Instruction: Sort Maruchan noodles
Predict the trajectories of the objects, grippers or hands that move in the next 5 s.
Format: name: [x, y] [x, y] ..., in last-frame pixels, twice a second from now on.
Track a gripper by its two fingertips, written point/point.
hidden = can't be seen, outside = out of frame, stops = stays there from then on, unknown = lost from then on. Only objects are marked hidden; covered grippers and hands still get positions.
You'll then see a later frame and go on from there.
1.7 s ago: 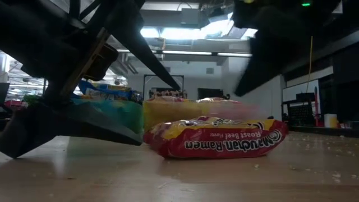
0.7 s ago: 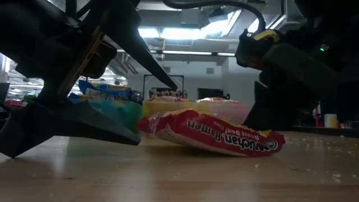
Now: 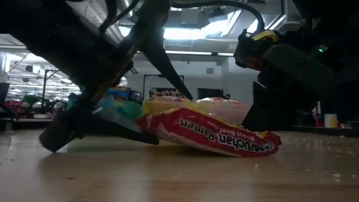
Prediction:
red Maruchan roast beef ramen packet: [209, 132] [204, 100] [199, 67] [189, 48] [178, 50] [184, 58] [185, 69] [185, 73] [184, 75] stops
robot's left gripper: [155, 145]/[186, 106] [174, 130]/[196, 100] [176, 108]/[190, 85] [167, 30]/[170, 15] [172, 48]/[172, 38] [179, 54]/[178, 44] [180, 68]/[179, 57] [181, 75]/[181, 64] [180, 75]/[181, 63] [182, 72]/[184, 58] [183, 72]/[188, 56]
robot's right gripper: [234, 139]/[234, 139] [232, 138]/[232, 138] [250, 71]/[250, 71] [265, 16]/[265, 16] [262, 16]/[262, 16] [262, 16]/[262, 16] [263, 15]/[263, 16] [248, 23]/[249, 25] [232, 40]/[234, 46] [207, 62]/[209, 67] [197, 72]/[200, 75]

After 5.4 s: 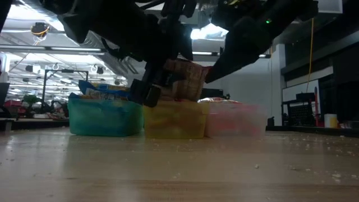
red Maruchan roast beef ramen packet: [182, 80] [181, 84] [180, 90] [181, 95] stops
robot's left gripper: [185, 75]/[191, 58] [186, 78]/[193, 61] [186, 75]/[193, 56] [168, 32]/[171, 9] outside outside outside outside outside outside outside
robot's right gripper: [203, 76]/[204, 78] [209, 76]/[206, 75] [203, 82]/[201, 81] [208, 61]/[205, 62] outside outside outside [308, 14]/[293, 32] outside/[293, 20] outside [308, 29]/[292, 46]

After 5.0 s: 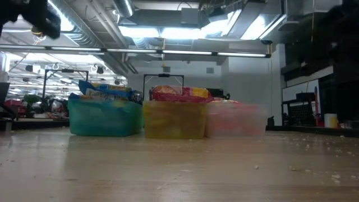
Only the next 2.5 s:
robot's left gripper: outside [67, 8]/outside stops
robot's right gripper: [308, 29]/[292, 46] [298, 47]/[285, 58] stops

